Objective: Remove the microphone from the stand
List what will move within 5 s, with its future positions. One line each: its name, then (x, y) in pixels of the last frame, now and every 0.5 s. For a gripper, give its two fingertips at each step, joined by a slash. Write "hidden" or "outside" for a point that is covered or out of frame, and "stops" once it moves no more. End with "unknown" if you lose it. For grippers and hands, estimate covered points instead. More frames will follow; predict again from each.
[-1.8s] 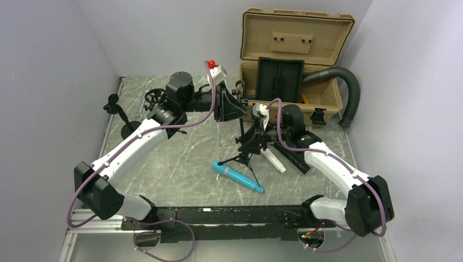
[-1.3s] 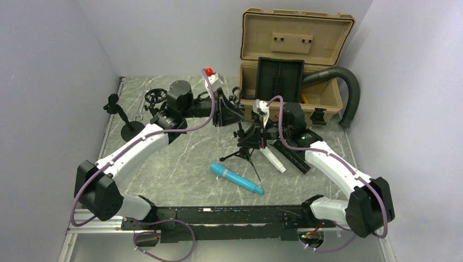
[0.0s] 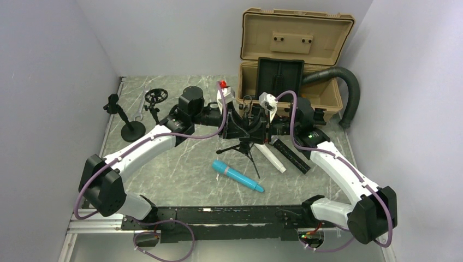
black tripod microphone stand with clip: (245, 141) (245, 143) (245, 144) (245, 144) (240, 138) (216, 113) (208, 109) stops
robot's left gripper: (249, 128)/(249, 134) (249, 126)/(249, 133) (249, 127)/(250, 133) (250, 129)/(250, 132) (246, 127)/(246, 130) (214, 100)/(216, 103) (207, 97)/(210, 99) (209, 99)/(211, 101) (208, 99)/(211, 100) (204, 104)/(212, 108) (193, 96)/(208, 105)
robot's right gripper: (240, 137)/(240, 134) (240, 141)/(241, 137) (240, 141)/(241, 138) (241, 140)/(241, 137) (241, 143)/(242, 130) (244, 140)/(247, 125) (247, 139)/(251, 125) (248, 141)/(251, 126) (248, 141)/(252, 126) (250, 145)/(254, 129) (251, 152)/(255, 136)

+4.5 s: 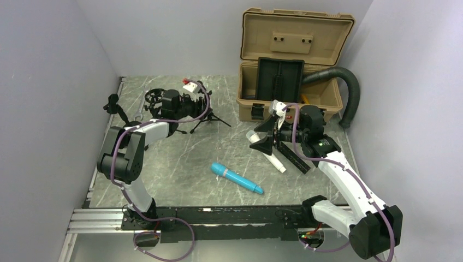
blue microphone: (237, 178) (237, 178) (237, 178) (237, 178) (238, 176) (250, 165) (256, 161) stops
robot's left gripper: (203, 104)/(212, 110) (192, 95)/(207, 105) (182, 100)/(198, 115) (178, 109)/(193, 125) (176, 110)/(192, 127) stops
robot's right gripper: (250, 145)/(254, 130) (250, 154)/(254, 137) (234, 179)/(235, 163) (228, 183)/(231, 171) (228, 179)/(230, 172) (242, 163)/(246, 157) (248, 159)/(252, 155) (249, 159)/(253, 154) (249, 159)/(253, 154) (247, 160)/(255, 153) (246, 159)/(256, 149)

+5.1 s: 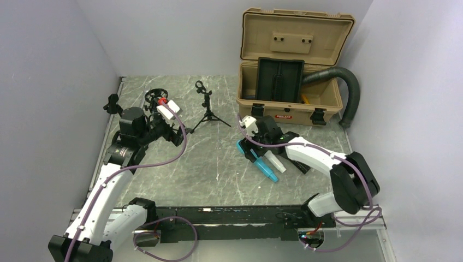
robot's left gripper: (174, 112)/(190, 128) (166, 110)/(185, 124) (139, 112)/(164, 121) (139, 125)/(164, 134) (144, 130)/(168, 139) stops
robot's right gripper: (246, 156)/(257, 145) (263, 132)/(281, 120) (292, 122)/(316, 115) (300, 137)/(325, 132) (301, 138)/(326, 133) stops

